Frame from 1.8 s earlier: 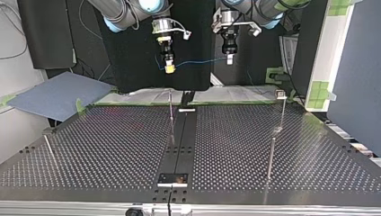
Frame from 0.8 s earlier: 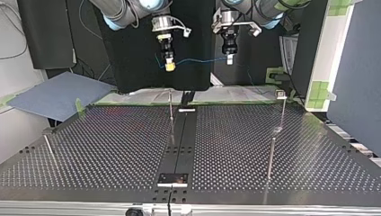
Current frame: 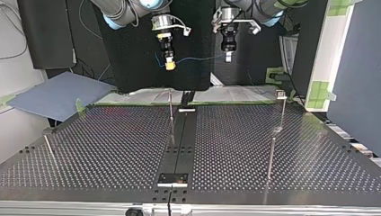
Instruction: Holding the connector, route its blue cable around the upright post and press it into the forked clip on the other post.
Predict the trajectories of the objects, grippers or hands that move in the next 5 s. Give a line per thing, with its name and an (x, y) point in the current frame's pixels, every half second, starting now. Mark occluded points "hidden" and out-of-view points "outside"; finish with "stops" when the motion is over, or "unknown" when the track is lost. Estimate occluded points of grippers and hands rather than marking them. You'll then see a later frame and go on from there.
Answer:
blue cable: (213, 58) (213, 57) (215, 59) (218, 64) (220, 72) (222, 79) (226, 83) (231, 90) (237, 103) (241, 118) (244, 127)
robot's left gripper: (228, 59) (227, 59) (227, 63) (232, 65) (235, 76) (241, 81) (257, 88) (277, 97) (288, 108) (298, 123) (314, 142)
robot's right gripper: (170, 65) (170, 65) (177, 64) (180, 70) (179, 76) (179, 82) (181, 91) (184, 97) (185, 110) (187, 122) (186, 131)

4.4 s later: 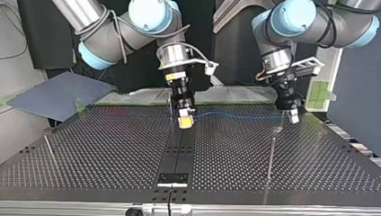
blue cable: (240, 116) (243, 125) (246, 135) (248, 142) (248, 144) (245, 145) (240, 144) (237, 143) (236, 140) (233, 137) (230, 132)
robot's left gripper: (295, 120) (311, 138) (317, 157) (319, 164) (322, 165) (308, 162) (294, 155) (288, 154) (285, 155) stops
robot's right gripper: (187, 120) (185, 130) (186, 140) (181, 146) (182, 146) (182, 144) (182, 138) (184, 130) (186, 122) (179, 115) (171, 105)

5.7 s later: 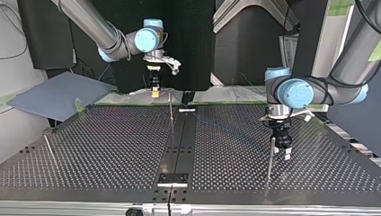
blue cable: (224, 127) (220, 122) (220, 114) (221, 114) (222, 114) (222, 113) (221, 111) (224, 110) (229, 109) stops
robot's right gripper: (156, 92) (145, 85) (144, 70) (144, 66) (143, 70) (144, 68) (146, 57) (148, 48) (150, 54) (147, 58) (146, 66)

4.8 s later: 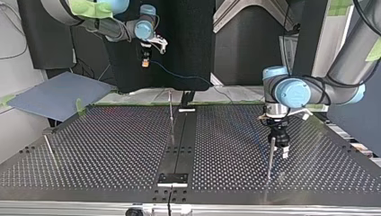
robot's left gripper: (281, 153) (279, 152) (278, 152) (277, 151) (276, 149) (285, 131) (303, 126) (315, 143) (327, 152) (312, 132) (304, 123)
robot's right gripper: (146, 62) (147, 72) (143, 80) (142, 83) (143, 79) stops

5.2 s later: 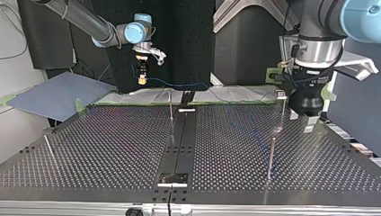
robot's left gripper: (303, 123) (304, 122) (297, 122) (297, 116) (296, 113) (296, 113) (296, 117) (285, 112) (260, 100) (257, 108) (259, 118)

